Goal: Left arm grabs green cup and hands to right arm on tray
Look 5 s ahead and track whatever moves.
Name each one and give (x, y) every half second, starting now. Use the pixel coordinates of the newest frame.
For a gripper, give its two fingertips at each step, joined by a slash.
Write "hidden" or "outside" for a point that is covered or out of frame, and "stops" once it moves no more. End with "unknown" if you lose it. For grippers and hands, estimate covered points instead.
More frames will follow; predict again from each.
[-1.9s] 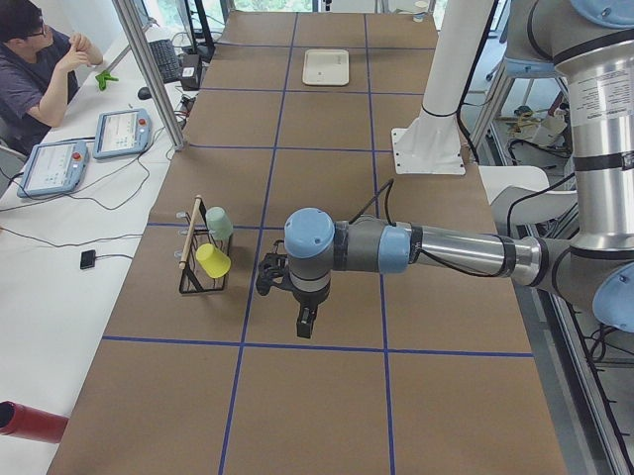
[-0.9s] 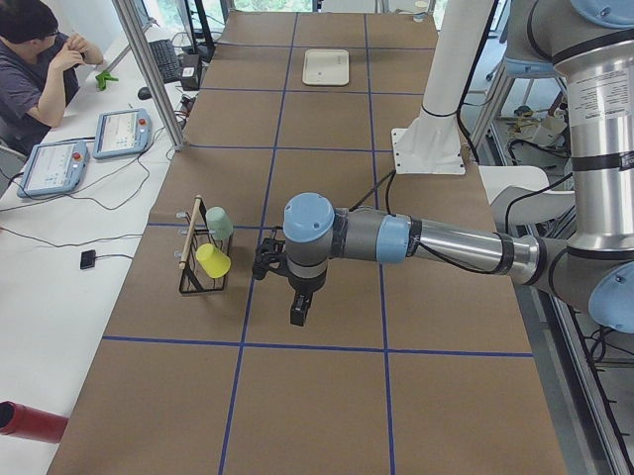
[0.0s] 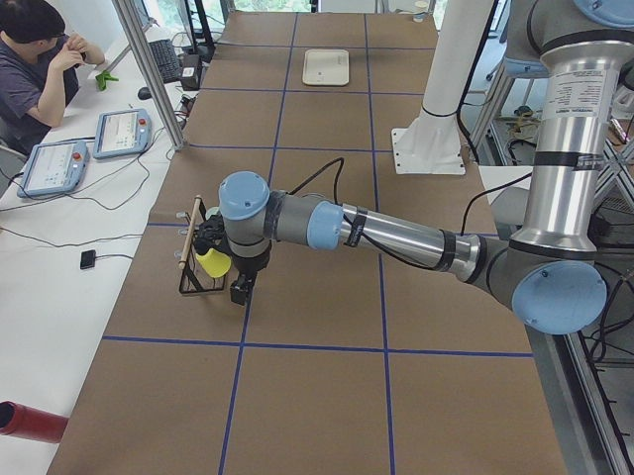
pale green cup: (219, 223) (219, 223) (219, 223) (219, 223) (219, 223) (219, 223) (220, 223) (220, 220) (221, 215) (222, 211) (226, 195)
robot's left gripper: (245, 299)/(262, 267) (230, 274)/(250, 245) (231, 232)/(247, 207) (220, 224)/(232, 201) (213, 224)/(222, 202) (214, 226)/(222, 205) (217, 227)/(224, 208) (217, 227)/(224, 210) (214, 224)/(220, 209) (217, 216)/(223, 201) (228, 198)/(234, 182)
robot's right gripper: (312, 10)/(310, 2) (307, 11)/(302, 5) (300, 20)/(295, 14) stops

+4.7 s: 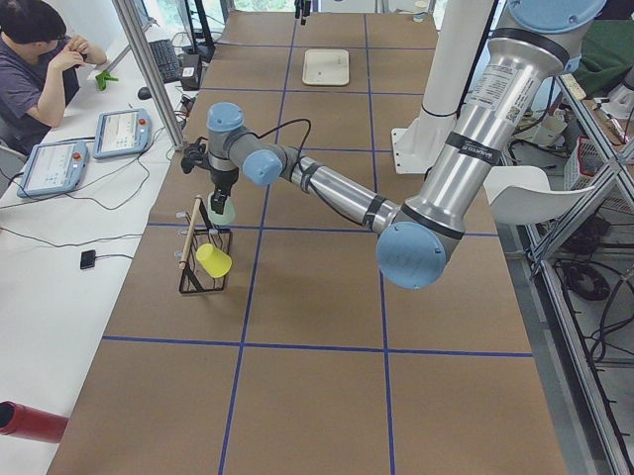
pale green cup: (222, 210) (228, 188) (234, 166) (240, 144) hidden hidden hidden hidden hidden hidden (346, 37)
robot's left gripper: (220, 213)/(227, 197) (230, 191)/(235, 174) (234, 172)/(235, 154) (247, 151)/(245, 132) (271, 127)/(267, 107) (303, 106)/(300, 85) (334, 89)/(332, 69) (341, 66)/(339, 44) (340, 50)/(335, 28) (345, 52)/(340, 31) (346, 53)/(341, 32)
robot's right gripper: (302, 23)/(296, 17) (302, 24)/(296, 18) (295, 25)/(294, 23) (287, 26)/(290, 31) (293, 28)/(294, 40) (317, 23)/(314, 43) (337, 19)/(333, 44) (349, 14)/(344, 42) (351, 9)/(345, 38) (349, 6)/(344, 36) (346, 5)/(341, 36)

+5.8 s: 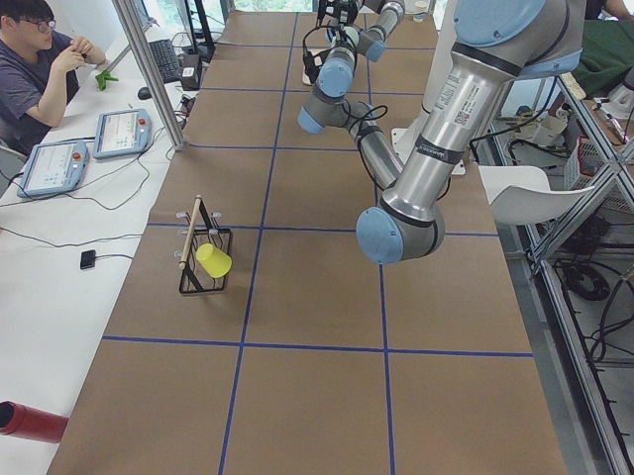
pale green cup: (347, 37) (347, 37) (347, 37) (342, 37) (336, 37) (329, 38) (314, 44) (300, 50) (295, 51) (300, 47) (306, 46)
robot's left gripper: (348, 54)/(343, 33) (349, 55)/(344, 34) (349, 54)/(344, 34) (349, 54)/(344, 33) (350, 55)/(344, 26) (346, 63)/(341, 32) (344, 68)/(338, 38) (336, 81)/(330, 52) (324, 106)/(320, 78) (311, 134)/(310, 108) (292, 173)/(297, 148)
robot's right gripper: (343, 6)/(338, 36) (340, 11)/(336, 39) (339, 15)/(337, 39) (339, 25)/(338, 36) (337, 29)/(337, 33) (332, 25)/(332, 26) (312, 33)/(312, 35) (293, 46)/(293, 47) (288, 53)/(288, 53) (299, 47)/(299, 47) (314, 40)/(314, 39)

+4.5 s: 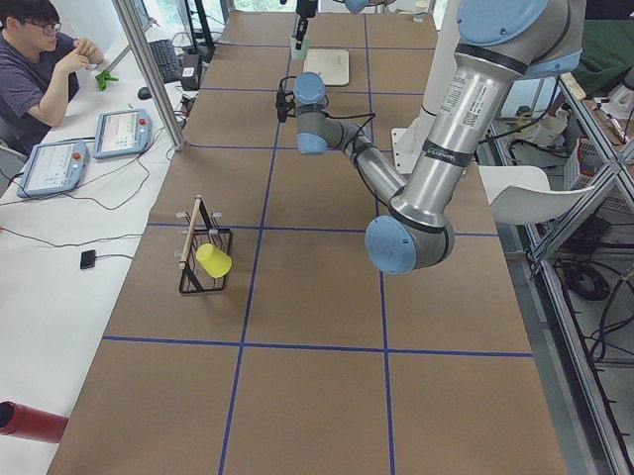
pale green cup: (299, 47) (306, 46) (312, 45) (319, 44) (319, 48) (319, 52) stops
robot's left gripper: (312, 132)/(311, 106) (293, 169)/(298, 145) (281, 221)/(292, 197) (267, 273)/(285, 248) (256, 328)/(279, 300) (264, 366)/(281, 330) (268, 373)/(283, 335) (271, 375)/(286, 337) (275, 377)/(290, 339) (289, 374)/(303, 335) (284, 364)/(299, 327)
robot's right gripper: (297, 48)/(297, 48) (313, 40)/(313, 39) (322, 37)/(321, 37) (320, 45)/(320, 44) (317, 51)/(317, 50) (318, 56)/(318, 55) (321, 60)/(319, 56) (323, 56)/(319, 48) (317, 39)/(312, 29) (314, 19)/(308, 9) (319, 7)/outside

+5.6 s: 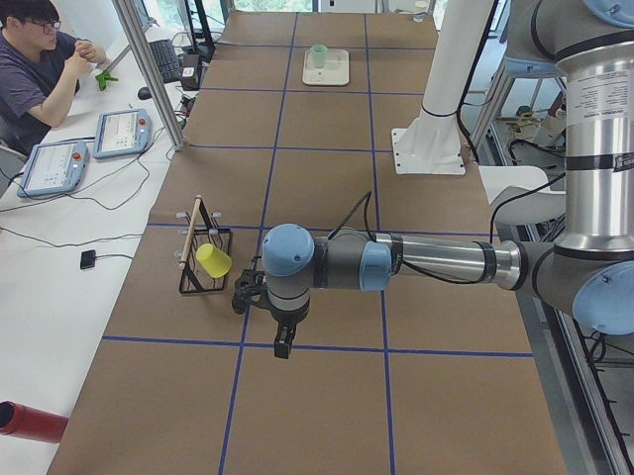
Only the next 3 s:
robot's left gripper: (286, 352)/(295, 315) (292, 348)/(300, 311) (296, 347)/(303, 310) (299, 348)/(306, 311) stops

